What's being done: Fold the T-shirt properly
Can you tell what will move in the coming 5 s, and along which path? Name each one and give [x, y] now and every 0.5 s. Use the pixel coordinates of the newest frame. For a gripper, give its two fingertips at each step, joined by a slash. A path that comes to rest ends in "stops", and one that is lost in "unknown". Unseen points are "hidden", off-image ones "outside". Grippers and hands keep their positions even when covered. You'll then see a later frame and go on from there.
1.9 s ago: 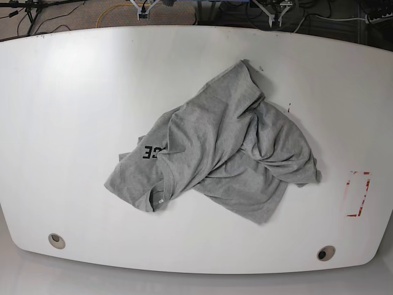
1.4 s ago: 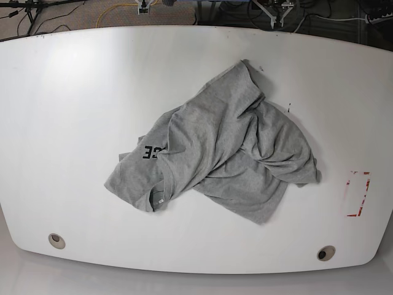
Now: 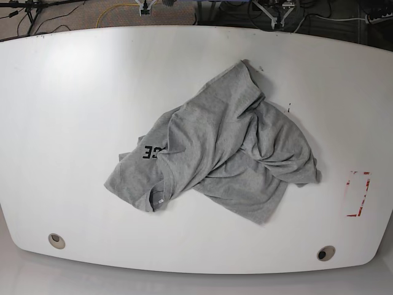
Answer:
robot's left gripper: [280, 7]/[262, 7] outside outside outside outside outside outside outside [315, 9]/[292, 6] [326, 23]/[303, 22] [328, 34]/[304, 33]
robot's right gripper: outside outside outside outside outside outside outside outside outside outside/[122, 0] [143, 10]/[120, 11]

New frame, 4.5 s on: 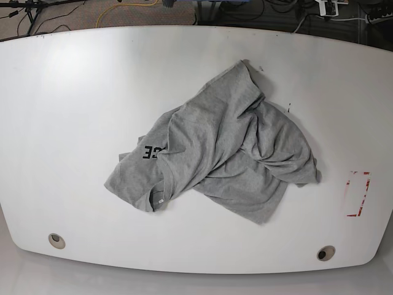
robot's left gripper: [326, 23]/[303, 22] [328, 34]/[304, 33] [330, 44]/[305, 43] [332, 59]/[307, 59] [335, 77]/[309, 78] [336, 88]/[310, 89] [335, 103]/[309, 106] [332, 111]/[306, 114] [333, 100]/[308, 101] [342, 103]/[315, 103] [344, 110]/[317, 112]
robot's right gripper: outside/[122, 0] [143, 10]/[120, 11] [141, 24]/[117, 25] [141, 40]/[117, 40] [142, 55]/[117, 56] [137, 88]/[113, 88] [119, 104]/[96, 102] [138, 124]/[116, 124] [142, 141]/[119, 142] [141, 160]/[117, 161] [114, 178]/[90, 175]

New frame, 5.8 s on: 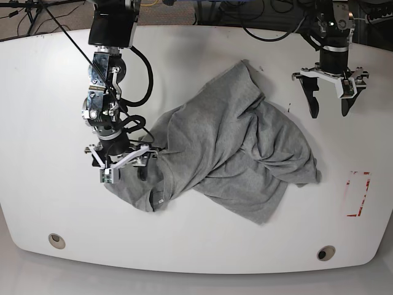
grey T-shirt: [217, 149] [217, 149] [217, 149] [217, 149] [217, 149] [217, 149] [217, 149] [217, 150] [215, 153] [210, 157] [207, 160]
robot's left gripper: [344, 116]/[317, 118] [342, 122]/[314, 123] [342, 118]/[314, 119] [342, 122]/[314, 123] [341, 120]/[313, 121] [342, 120]/[314, 121] [341, 119]/[313, 121] [342, 119]/[313, 120] [343, 121]/[314, 123] [353, 156]/[325, 161] [352, 152]/[324, 156]
robot's right gripper: [144, 181]/[122, 179] [153, 200]/[131, 199] [138, 213]/[118, 208] [135, 225]/[117, 218] [157, 207]/[138, 201] [160, 193]/[143, 187] [165, 195]/[148, 188] [159, 193]/[158, 193] [151, 204]/[151, 203] [122, 212]/[121, 212] [122, 207]/[122, 207]

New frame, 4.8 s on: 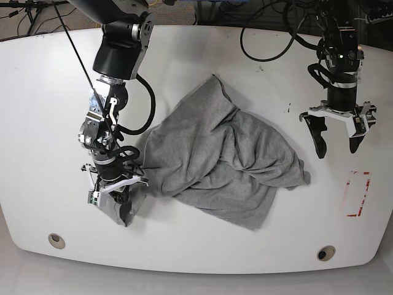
grey T-shirt: [207, 160] [207, 159] [208, 158] [209, 157] [209, 157] [209, 157] [210, 157] [211, 157] [212, 159] [214, 172] [217, 193]
robot's left gripper: [353, 153]/[325, 157] [345, 156]/[317, 161] [323, 164]/[298, 170] [306, 173]/[283, 178] [299, 174]/[276, 178] [296, 168]/[276, 173] [293, 166]/[287, 167] [291, 165]/[288, 166] [287, 167]/[285, 167] [307, 224]/[305, 224] [336, 229]/[334, 230]
robot's right gripper: [122, 204]/[121, 204] [121, 198]/[121, 198] [119, 172]/[118, 172] [126, 168]/[125, 168] [133, 179]/[133, 179] [119, 171]/[118, 171] [122, 171]/[122, 171] [121, 169]/[121, 169] [119, 175]/[118, 175] [96, 195]/[95, 195] [90, 215]/[89, 215]

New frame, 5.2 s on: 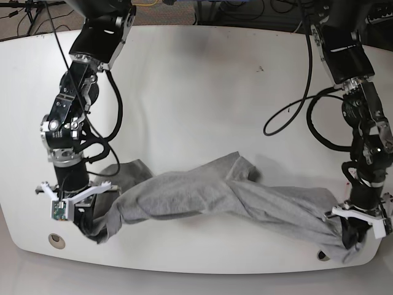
grey T-shirt: [218, 202] [233, 232] [221, 246] [237, 226] [287, 183] [293, 165] [294, 163] stops
robot's left gripper: [353, 245]/[350, 246] [384, 293]/[381, 294] outside outside [381, 246]/[378, 247] [340, 176]/[338, 176] [339, 177]/[337, 178] [310, 170]/[308, 171] [345, 142]/[344, 143] [343, 136]/[340, 137] [349, 124]/[346, 125]
robot's right gripper: [86, 232]/[85, 232] [69, 276]/[68, 276] [53, 284]/[53, 284] [52, 260]/[52, 260] [61, 223]/[60, 223] [83, 191]/[83, 191] [141, 153]/[129, 157] [152, 146]/[138, 153] [195, 124]/[164, 141] [227, 155]/[195, 167] [218, 152]/[186, 164]

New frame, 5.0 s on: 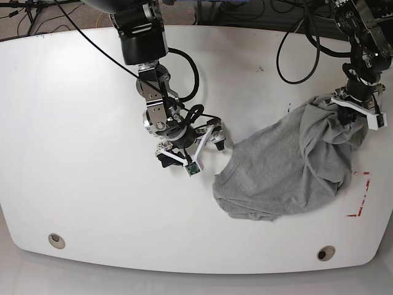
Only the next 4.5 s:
grey T-shirt: [294, 160] [294, 160] [294, 160] [294, 160] [294, 160] [294, 160] [294, 160] [293, 160] [293, 159] [279, 155]
robot's right gripper: [218, 152]/[186, 164] [220, 168]/[188, 180] [222, 183]/[190, 194] [223, 185]/[193, 191] [221, 187]/[196, 191] [225, 184]/[201, 187] [224, 185]/[199, 188] [214, 186]/[210, 186] [213, 182]/[212, 182] [191, 176]/[191, 176]

